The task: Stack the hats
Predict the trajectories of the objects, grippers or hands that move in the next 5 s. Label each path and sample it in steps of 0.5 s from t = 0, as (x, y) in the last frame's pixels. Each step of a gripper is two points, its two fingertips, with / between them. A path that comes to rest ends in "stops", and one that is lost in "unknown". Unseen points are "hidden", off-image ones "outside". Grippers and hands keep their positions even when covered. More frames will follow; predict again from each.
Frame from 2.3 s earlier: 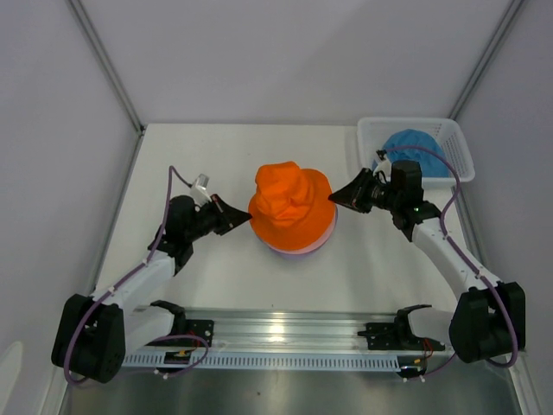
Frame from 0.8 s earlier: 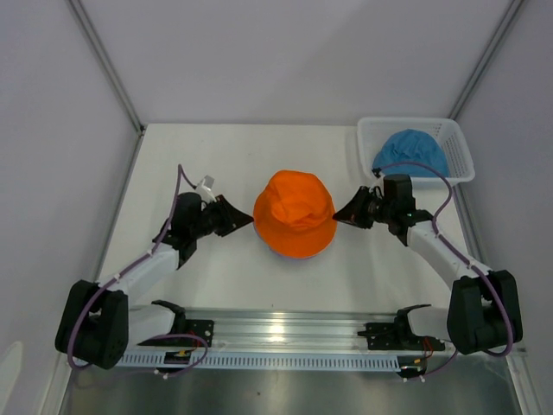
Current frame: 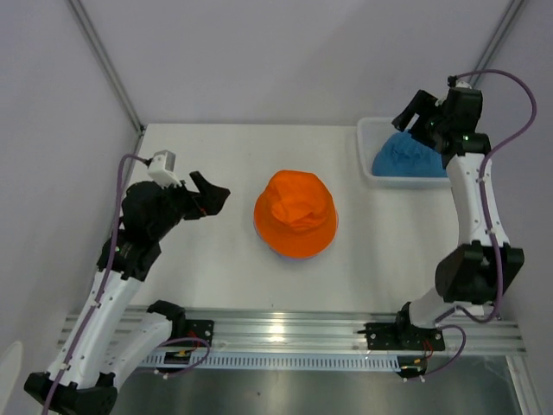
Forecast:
blue bucket hat: (410, 156) (410, 156) (404, 161) (406, 137) (371, 109) (298, 148) (287, 189) (293, 199) (293, 197) (288, 198) (280, 199)
robot's left gripper: (202, 194)/(227, 190) (199, 193)/(226, 188) (201, 194)/(228, 188) (201, 193)/(228, 188) (201, 195)/(227, 191) (195, 203)/(222, 199) (192, 204)/(218, 200) (208, 208)/(230, 204) (227, 212)/(243, 205) (233, 207)/(246, 200) (240, 206)/(254, 198)
robot's right gripper: (395, 122)/(416, 134) (402, 130)/(420, 138) (393, 143)/(401, 145) (406, 131)/(406, 131) (393, 59)/(393, 59) (296, 125)/(296, 125) (283, 161)/(283, 161) (277, 187)/(277, 187) (272, 193)/(274, 192) (262, 198)/(287, 184) (309, 155)/(338, 153)

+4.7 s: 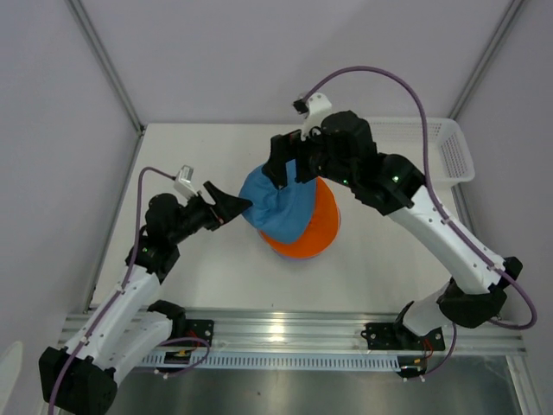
orange bucket hat: (297, 215) (298, 215) (298, 215) (298, 215) (298, 215) (307, 216) (308, 217) stops
blue bucket hat: (280, 200) (281, 198) (281, 198) (284, 196) (288, 196) (300, 205) (305, 209) stops
robot's left gripper: (237, 210)/(250, 202) (242, 205)/(256, 198) (242, 205)/(256, 199) (241, 206)/(256, 200) (241, 206)/(256, 199) (239, 210)/(254, 202) (247, 213)/(257, 203) (261, 213)/(266, 205) (266, 213)/(271, 205) (270, 209)/(270, 209) (261, 200)/(261, 200)
robot's right gripper: (265, 167)/(296, 154) (313, 166)/(336, 168) (303, 167)/(315, 168) (307, 163)/(307, 163) (320, 160)/(320, 160) (339, 189)/(339, 189) (344, 204)/(344, 204) (345, 205)/(345, 205) (344, 205)/(344, 205) (344, 206)/(344, 206) (351, 202)/(351, 202)

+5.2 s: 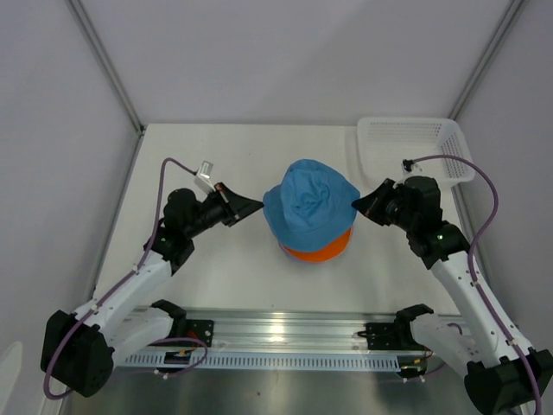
blue bucket hat: (310, 207) (317, 217) (320, 217) (320, 217) (320, 217) (320, 217) (318, 218) (316, 218) (315, 218) (309, 219) (307, 220)
robot's left gripper: (262, 204)/(262, 204) (271, 214)/(271, 214) (270, 219)/(270, 219) (272, 206)/(281, 205) (284, 206)/(290, 204) (290, 205)/(292, 204) (290, 205)/(290, 205) (283, 212)/(283, 212) (284, 216)/(284, 216) (258, 231)/(278, 224) (219, 191)/(244, 198)
robot's right gripper: (354, 203)/(354, 203) (358, 220)/(358, 220) (354, 229)/(354, 229) (356, 226)/(356, 226) (356, 226)/(356, 226) (355, 225)/(355, 225) (355, 225)/(355, 225) (353, 224)/(353, 224) (349, 223)/(349, 223) (343, 206)/(370, 215) (368, 159)/(399, 166)

